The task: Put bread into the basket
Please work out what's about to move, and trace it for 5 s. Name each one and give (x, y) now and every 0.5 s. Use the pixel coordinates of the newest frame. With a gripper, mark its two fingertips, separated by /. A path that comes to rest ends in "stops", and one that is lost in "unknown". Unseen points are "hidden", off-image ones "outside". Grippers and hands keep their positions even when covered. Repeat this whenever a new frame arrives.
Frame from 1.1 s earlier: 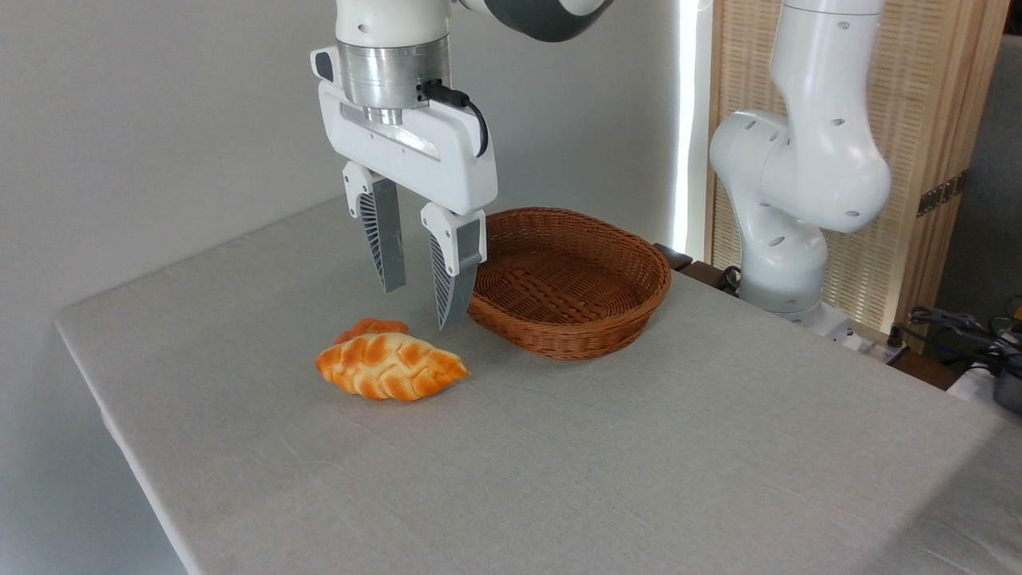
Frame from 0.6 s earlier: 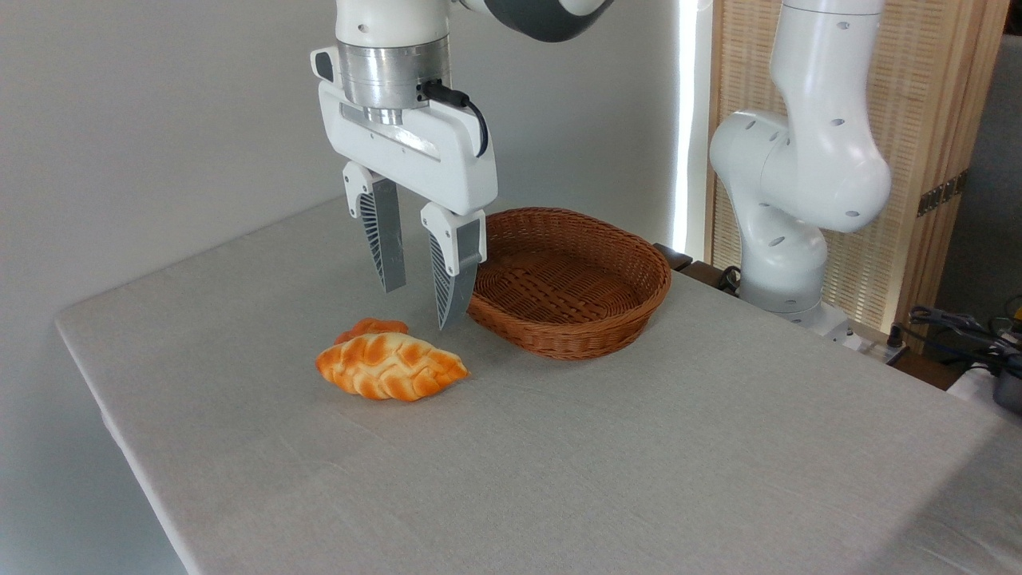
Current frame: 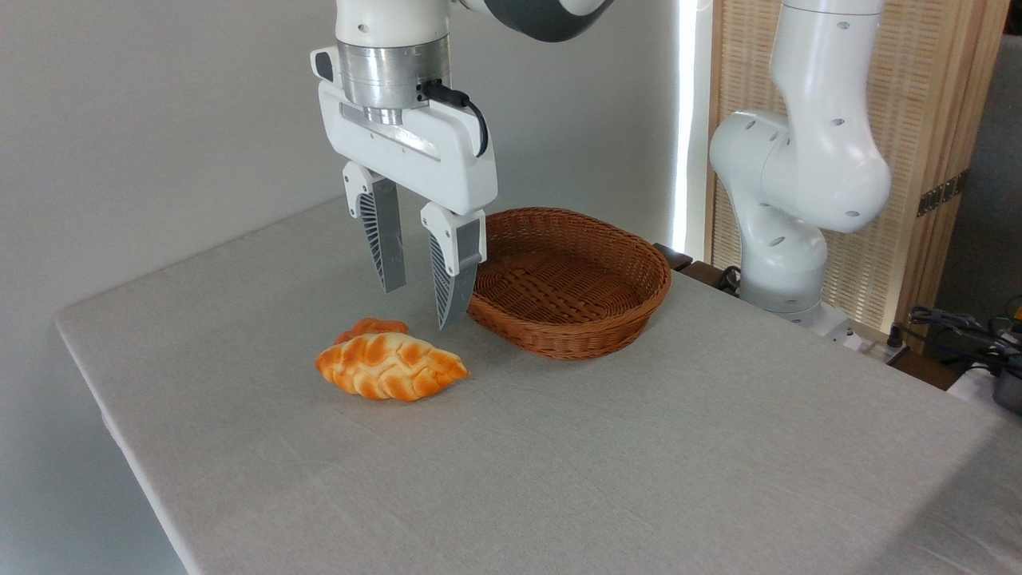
braided bread loaf: (391, 366) (391, 366) (391, 366) (391, 366) (391, 369) (389, 370) (386, 374) (390, 364) (418, 316) (445, 267) (474, 248)
robot gripper: (394, 289)/(444, 327) (399, 289)/(440, 328) (410, 294)/(428, 336) (409, 326)/(408, 370) (404, 353)/(398, 398) (401, 365)/(395, 406) (401, 373)/(398, 396) (406, 366)/(403, 384) (434, 316)/(428, 334) (461, 267)/(454, 284) (484, 236)/(472, 253)

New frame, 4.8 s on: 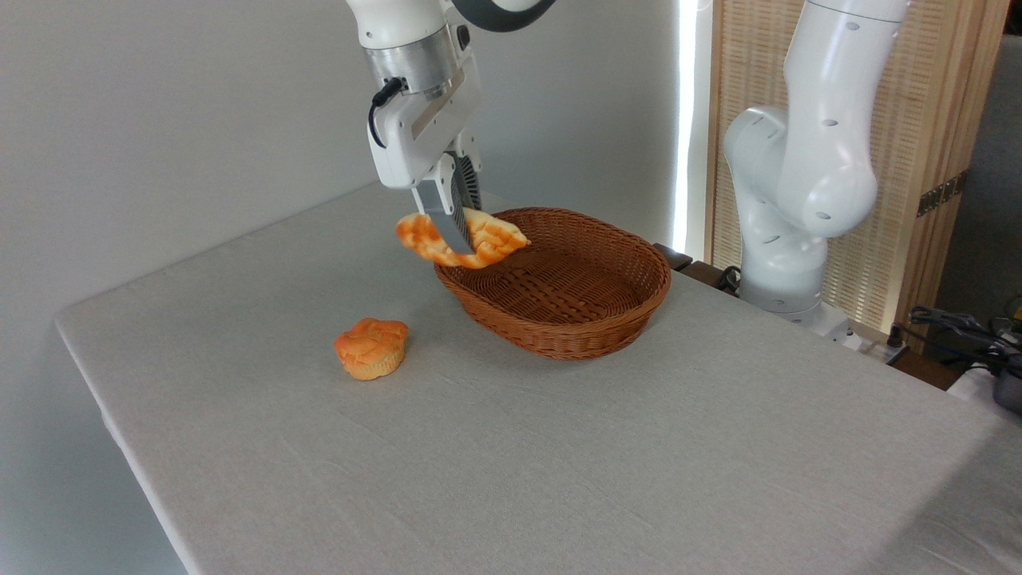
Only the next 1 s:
braided bread loaf: (462, 238) (493, 262) (524, 286)
robot gripper: (477, 238)/(470, 254) (493, 232)/(476, 253) (509, 226)/(483, 251)

